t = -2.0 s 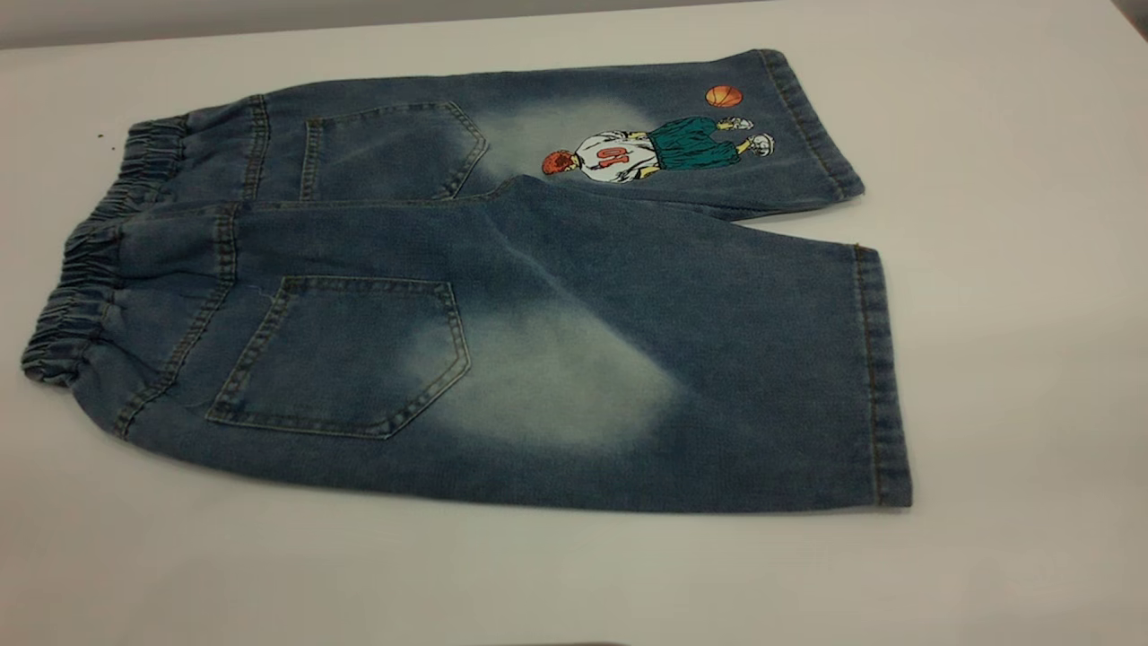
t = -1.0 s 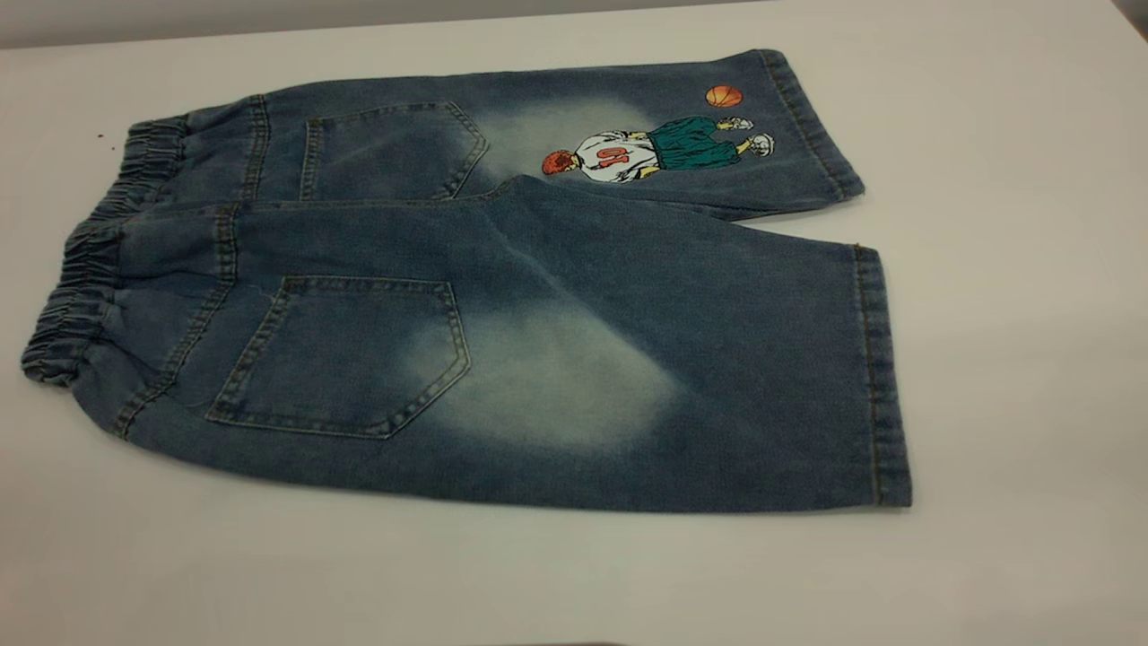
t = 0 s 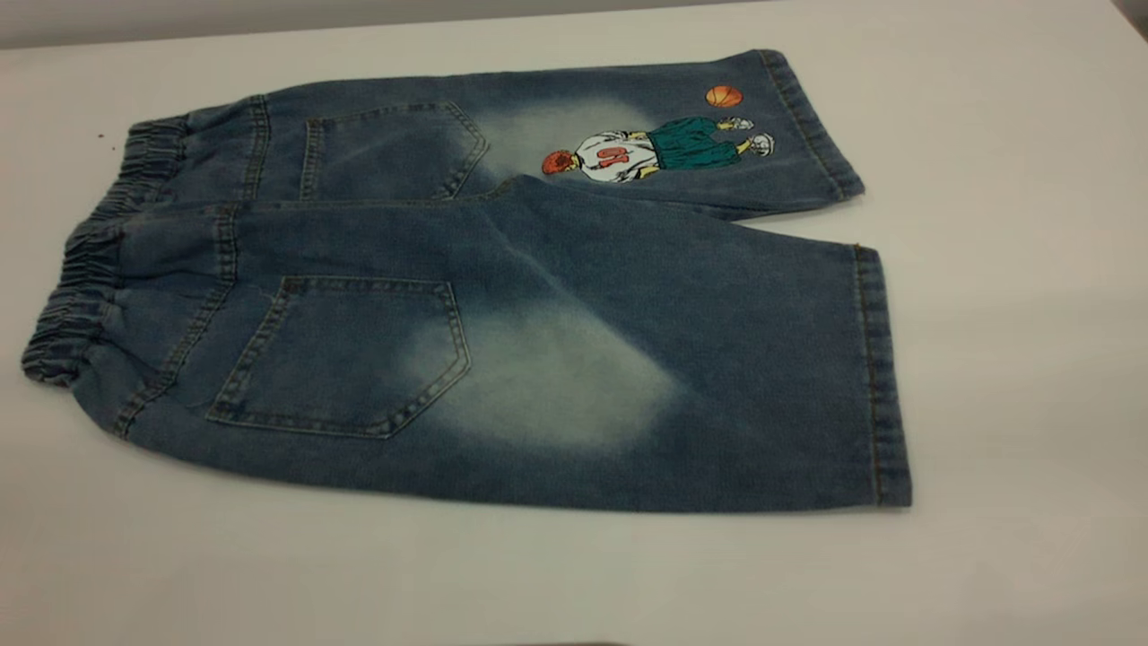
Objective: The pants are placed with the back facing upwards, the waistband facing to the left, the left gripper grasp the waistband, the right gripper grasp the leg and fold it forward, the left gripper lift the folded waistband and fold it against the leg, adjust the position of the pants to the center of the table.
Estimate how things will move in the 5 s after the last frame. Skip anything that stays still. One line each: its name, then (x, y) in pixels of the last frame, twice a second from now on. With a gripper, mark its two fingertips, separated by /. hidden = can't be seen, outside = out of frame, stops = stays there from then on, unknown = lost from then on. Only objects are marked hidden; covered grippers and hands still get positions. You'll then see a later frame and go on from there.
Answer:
left gripper: outside outside outside (71, 295)/(1, 333) (96, 322)/(33, 350) (121, 348)/(65, 368) (115, 327)/(98, 334) (115, 264)/(101, 271) stops
right gripper: outside outside (997, 135)/(1110, 178) (962, 95)/(1071, 149) (965, 93)/(1074, 146) (968, 90)/(1077, 142) (929, 207)/(1037, 261) (838, 477)/(952, 515) (803, 497)/(906, 543) (778, 475)/(858, 507) (756, 455)/(815, 476)

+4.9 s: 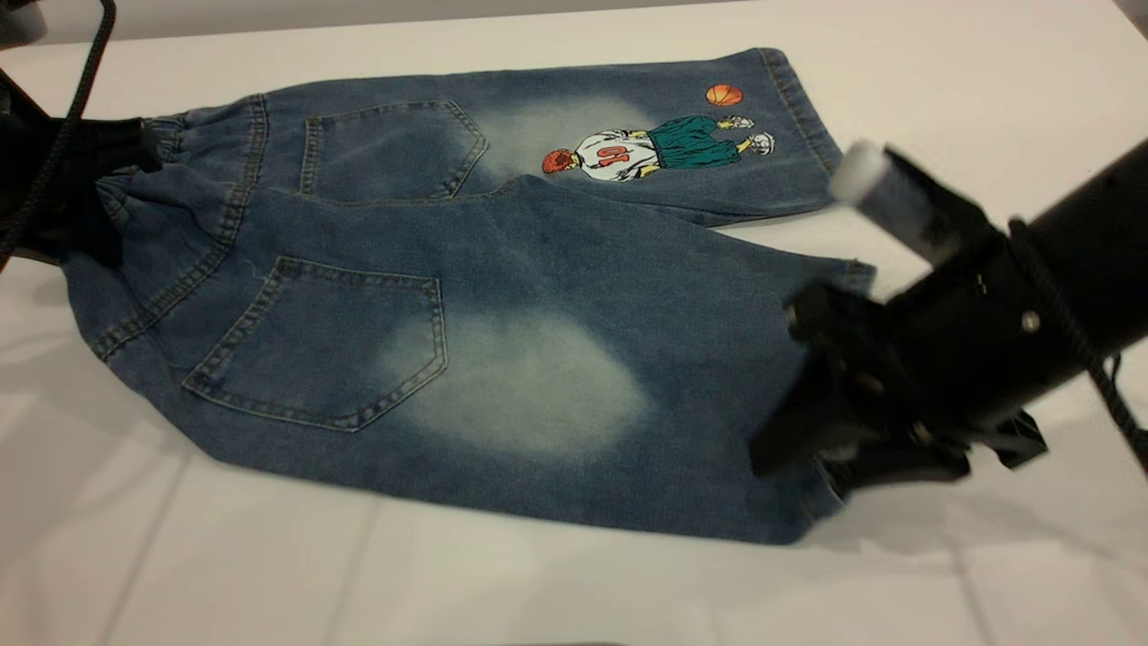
blue denim pants: (483, 298) (474, 298) (447, 295) (392, 272) (433, 224) (443, 204) (434, 208) stops
left gripper: (117, 264)/(102, 271) (102, 266)/(89, 273) (81, 285)/(68, 291) (71, 303)/(57, 310) (67, 212)/(54, 221) (61, 164)/(48, 174) stops
right gripper: (759, 458)/(822, 479) (745, 448)/(796, 466) (704, 359)/(740, 373) (624, 91)/(658, 112) (659, 45)/(682, 63) (677, 12)/(693, 24) (655, 13)/(667, 38) (613, 99)/(669, 126) (587, 141)/(616, 145) (613, 150)/(627, 150) (595, 172)/(612, 169)

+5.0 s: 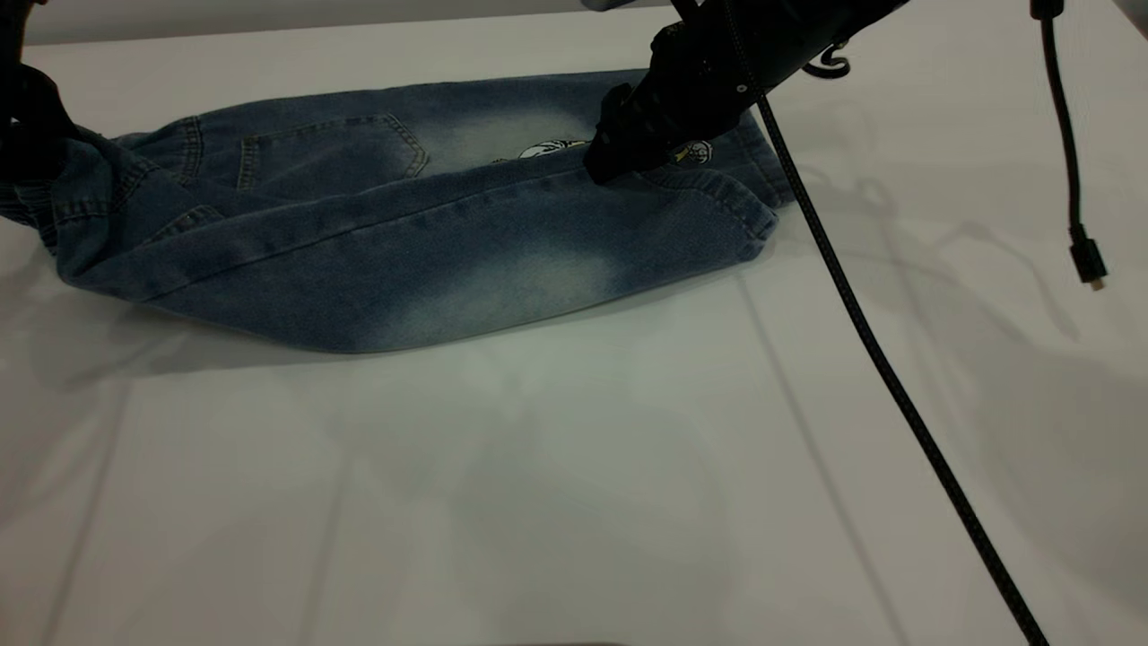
blue denim pants: (430, 212) (425, 211) (427, 194) (427, 126) (416, 138) (412, 142) stops
left gripper: (61, 169)/(48, 179) (59, 168)/(47, 179) (60, 152)/(47, 163) (66, 67)/(51, 76) (100, 179)/(84, 187) (104, 175)/(88, 184) (111, 163)/(95, 172) (112, 153)/(87, 168) (117, 115)/(67, 146) (122, 77)/(47, 124) (53, 43)/(37, 136)
right gripper: (594, 172)/(612, 169) (605, 163)/(621, 163) (619, 72)/(633, 75) outside (698, 0)/(710, 5) (695, 14)/(708, 23) (675, 14)/(696, 28) (639, 5)/(721, 34) outside outside (637, 0)/(683, 5)

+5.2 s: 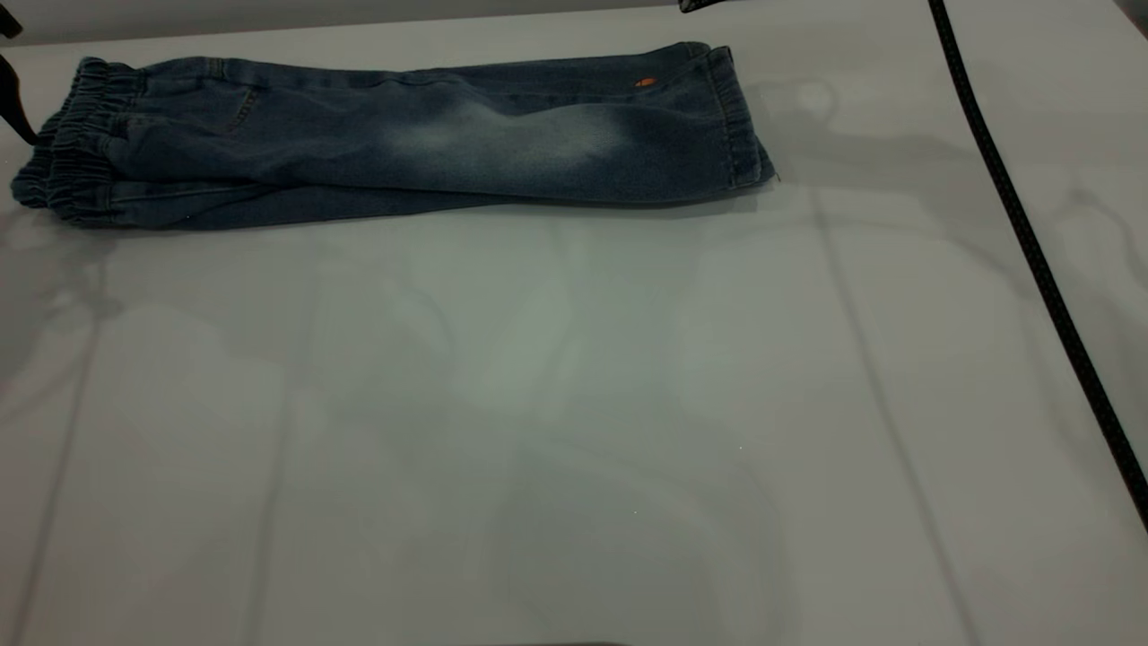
blue denim pants: (405, 136) (405, 136) (405, 136) (425, 136) (444, 135) (445, 138) (443, 143) (451, 153) (502, 164) (535, 177) (545, 181)
left gripper: (21, 32)/(36, 144) (63, 153)/(7, 233) (83, 167)/(18, 233) (103, 148)/(62, 190) (124, 130)/(106, 147) outside outside outside (520, 18)/(506, 23) (598, 60)/(579, 68) (639, 77)/(615, 86)
right gripper: (637, 0)/(683, 5) (611, 0)/(663, 11) (596, 0)/(649, 14) (554, 0)/(613, 16) (512, 0)/(576, 18) (415, 94)/(490, 108) (318, 197)/(405, 208) outside outside outside outside

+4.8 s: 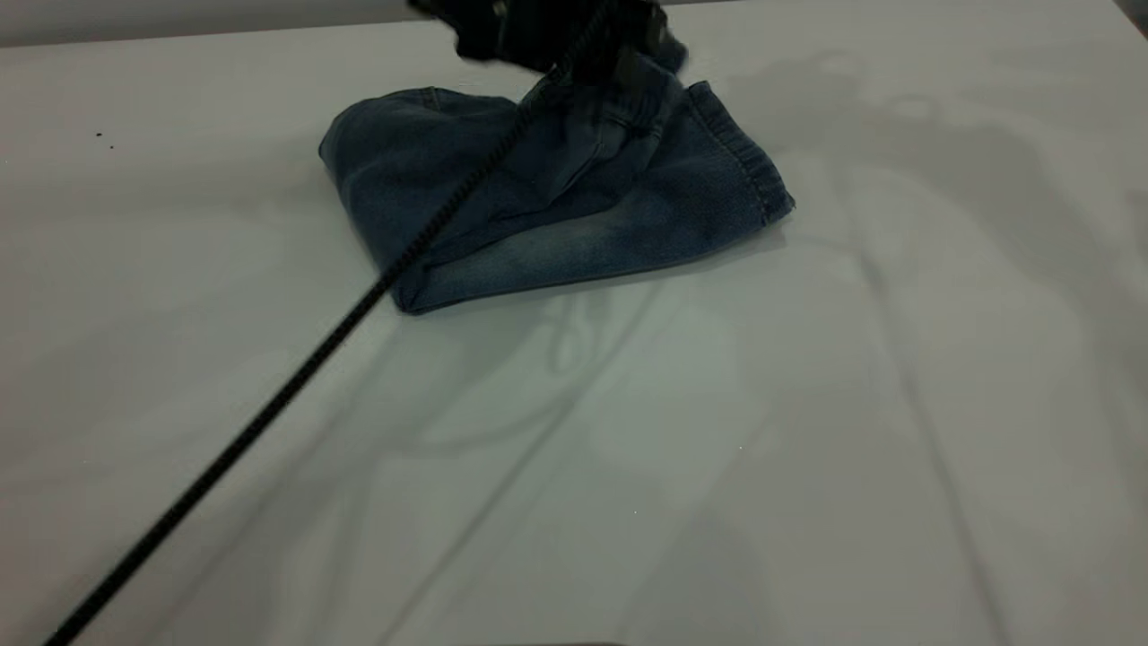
blue denim pants: (543, 179) (547, 183) (550, 186) (549, 206) (545, 239) stops
right gripper: outside outside (513, 192)/(596, 153) (496, 234)/(587, 206) (466, 305)/(574, 296) outside outside outside outside outside outside

